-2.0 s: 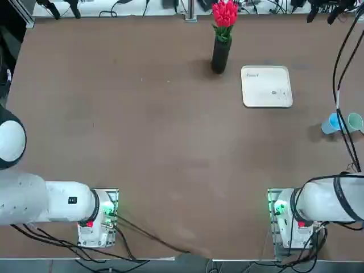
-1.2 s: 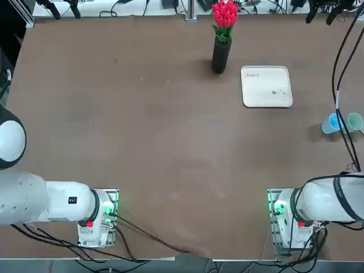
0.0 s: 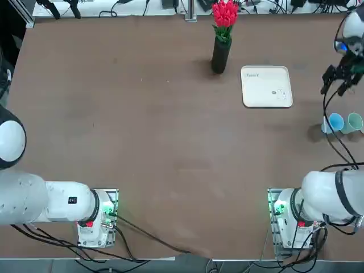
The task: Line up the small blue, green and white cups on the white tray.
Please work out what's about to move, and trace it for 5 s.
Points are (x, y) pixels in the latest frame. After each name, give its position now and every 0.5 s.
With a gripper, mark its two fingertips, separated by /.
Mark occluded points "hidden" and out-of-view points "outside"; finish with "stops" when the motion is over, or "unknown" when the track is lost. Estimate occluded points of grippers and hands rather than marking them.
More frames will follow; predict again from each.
small blue cup: (333, 123) (333, 123) (333, 123) (333, 123) (332, 123) (332, 120) (324, 96) (302, 72) (272, 73) (258, 76) (255, 78)
right gripper: (322, 93)/(340, 95) (322, 111)/(338, 114) (320, 116)/(337, 119) (319, 122)/(333, 125) (321, 122)/(329, 123) (323, 119)/(325, 120) (317, 94)/(319, 95) (293, 72)/(295, 72) (264, 73)/(266, 73) (250, 75)/(252, 75) (247, 77)/(250, 76)

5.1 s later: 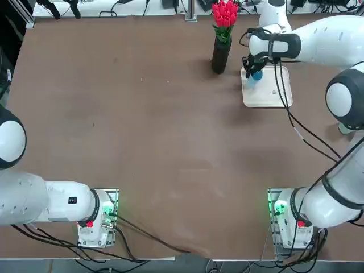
right gripper: (247, 77)/(249, 77) (245, 78)/(250, 77) (242, 68)/(255, 69) (262, 57)/(278, 61) (300, 61)/(315, 70) (338, 65)/(352, 79) (352, 86)/(362, 100) (348, 99)/(357, 116) (350, 107)/(358, 123) (348, 113)/(353, 122) (349, 115)/(351, 118)

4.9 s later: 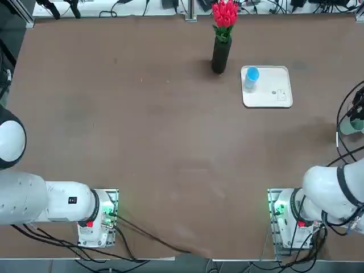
small green cup: (352, 124) (347, 112) (321, 79) (285, 69) (272, 76) (271, 77) stops
right gripper: (349, 116)/(351, 119) (343, 102)/(346, 105) (317, 68)/(320, 72) (282, 59)/(284, 63) (269, 67)/(271, 70) (269, 69)/(271, 72) (268, 71)/(270, 74) (267, 71)/(269, 75) (276, 64)/(280, 71) (295, 50)/(301, 65) (320, 53)/(328, 68)

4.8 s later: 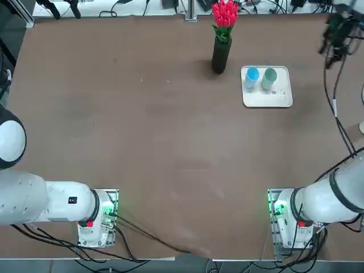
small white cup: (363, 127) (363, 127) (363, 127) (363, 127) (363, 127) (363, 127) (363, 123) (359, 104) (345, 82) (326, 69) (311, 68)
right gripper: (320, 53)/(328, 68) outside outside outside outside outside outside outside (340, 72)/(345, 72) (319, 61)/(326, 60) (305, 59)/(310, 60)

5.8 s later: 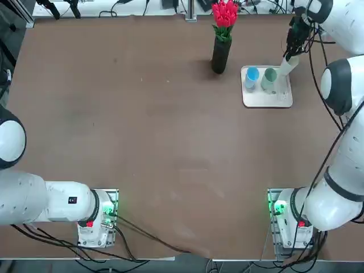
small white cup: (289, 65) (288, 72) (287, 79) stops
right gripper: (284, 56)/(287, 60) (284, 63)/(287, 67) (283, 70)/(286, 75) (281, 71)/(284, 76) (285, 61)/(290, 69) (293, 42)/(303, 53) (301, 23)/(316, 36) (315, 8)/(328, 21) (318, 4)/(332, 16) (319, 2)/(332, 13) (320, 0)/(333, 10)

